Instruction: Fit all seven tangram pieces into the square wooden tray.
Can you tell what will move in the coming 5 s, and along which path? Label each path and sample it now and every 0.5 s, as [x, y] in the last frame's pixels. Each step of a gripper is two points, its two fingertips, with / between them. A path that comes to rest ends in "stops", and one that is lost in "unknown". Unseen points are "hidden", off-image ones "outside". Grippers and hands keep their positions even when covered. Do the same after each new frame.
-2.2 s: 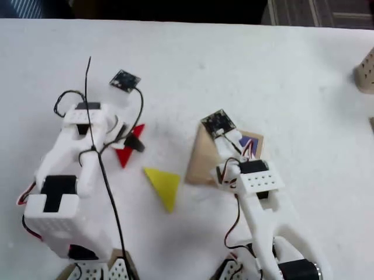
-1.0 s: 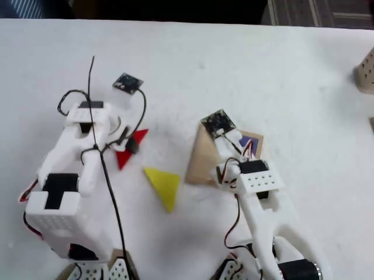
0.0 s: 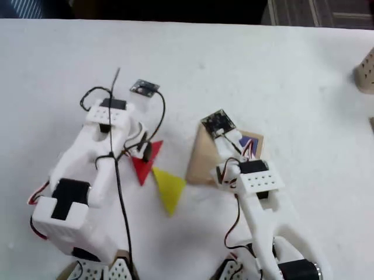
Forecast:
red triangle piece: [145, 160] [156, 163] [167, 165] [164, 165] [163, 165] [164, 165] [166, 166] [159, 171] [155, 172] [155, 172] [149, 173]
yellow triangle piece: [169, 188] [173, 190] [177, 192] [177, 192] [177, 192] [176, 194] [176, 200] [180, 205] stops
left gripper: [129, 155]/[147, 161] [142, 158]/[159, 164] [154, 161]/[171, 167] [148, 157]/[167, 161] [139, 160]/[178, 168] [142, 159]/[178, 170] [153, 158]/[175, 167] [149, 159]/[167, 165] [140, 161]/[161, 167] [133, 165]/[166, 171] [133, 165]/[160, 172]

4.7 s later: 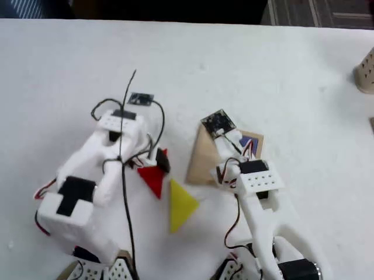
red triangle piece: [155, 172] [146, 175] [139, 184] [133, 192] [126, 201] [122, 210] [123, 213] [123, 212] [123, 212] [122, 213] [120, 215]
left gripper: [131, 166]/[168, 172] [133, 165]/[157, 172] [134, 165]/[151, 171] [129, 167]/[142, 172] [122, 170]/[131, 173] [115, 178]/[124, 181] [110, 186]/[120, 190] [110, 197]/[119, 202] [114, 209]/[121, 217] [117, 203]/[125, 210] [115, 196]/[124, 205]

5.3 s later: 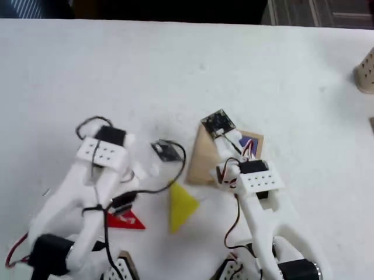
red triangle piece: [120, 215] [120, 215] [120, 218] [120, 218] [127, 202] [133, 185] [137, 175] stops
left gripper: [113, 203]/[119, 214] [127, 212]/[132, 221] [120, 194]/[132, 204] [115, 199]/[116, 227] [116, 189]/[120, 208] [116, 178]/[123, 188] [117, 172]/[134, 176] [119, 172]/[154, 173] [120, 174]/[157, 177] [121, 173]/[151, 179] [124, 172]/[149, 180]

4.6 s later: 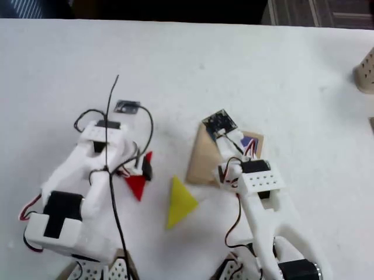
red triangle piece: [137, 175] [139, 174] [139, 174] [143, 169] [158, 169] [195, 170] [208, 173] [213, 177] [214, 177] stops
left gripper: [121, 173]/[149, 180] [124, 171]/[150, 180] [124, 171]/[150, 180] [130, 167]/[154, 175] [146, 166]/[168, 178] [184, 164]/[202, 182] [190, 163]/[214, 180] [188, 162]/[221, 177] [175, 166]/[220, 172] [177, 180]/[194, 186] [181, 180]/[191, 186]
right gripper: [230, 180]/[222, 182] [230, 180]/[222, 182] [230, 180]/[222, 182] [230, 180]/[222, 182] [245, 175]/[237, 176] [258, 173]/[250, 173] [263, 173]/[254, 172] stops

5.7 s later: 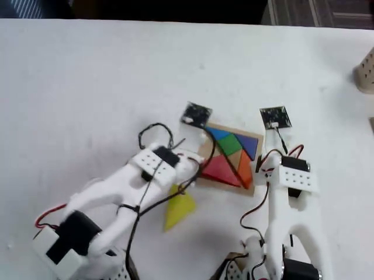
red triangle piece: [219, 170] [219, 170] [219, 170] [225, 172] [231, 174] stops
square wooden tray with fitted pieces: [226, 159] [226, 159] [226, 159] [230, 159] [233, 159] stops
left gripper: [187, 174]/[195, 180] [188, 176]/[197, 182] [176, 164]/[186, 169] [193, 169]/[201, 175] [203, 175]/[211, 181] [209, 183]/[217, 190] [195, 183]/[204, 190] [148, 174]/[159, 179] [133, 177]/[144, 181] [126, 176]/[138, 179] [110, 169]/[121, 171]
right gripper: [265, 173]/[257, 172] [265, 173]/[257, 172] [264, 173]/[255, 172] [264, 173]/[255, 172] [264, 173]/[255, 172] [264, 173]/[255, 172] [264, 173]/[255, 172] [263, 170]/[254, 169] [258, 168]/[249, 167] [239, 182]/[231, 183] [213, 205]/[206, 209]

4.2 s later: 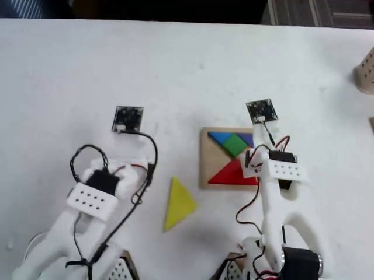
yellow triangle piece: [178, 204] [178, 204] [176, 201] [163, 184] [150, 167] [145, 160] [145, 160] [145, 161] [145, 161] [143, 156] [140, 149]
left gripper: [136, 180]/[147, 184] [120, 173]/[131, 176] [105, 167]/[116, 168] [96, 160]/[108, 161] [88, 154]/[100, 153] [102, 153]/[124, 152] [126, 156]/[160, 154] [128, 161]/[161, 156] [129, 162]/[162, 157] [130, 157]/[157, 152] [131, 150]/[152, 145]
right gripper: [255, 168]/[247, 167] [229, 191]/[221, 194] [204, 206]/[198, 210] [188, 185]/[182, 189] [172, 164]/[165, 168] [179, 156]/[172, 160] [197, 157]/[189, 160] stops

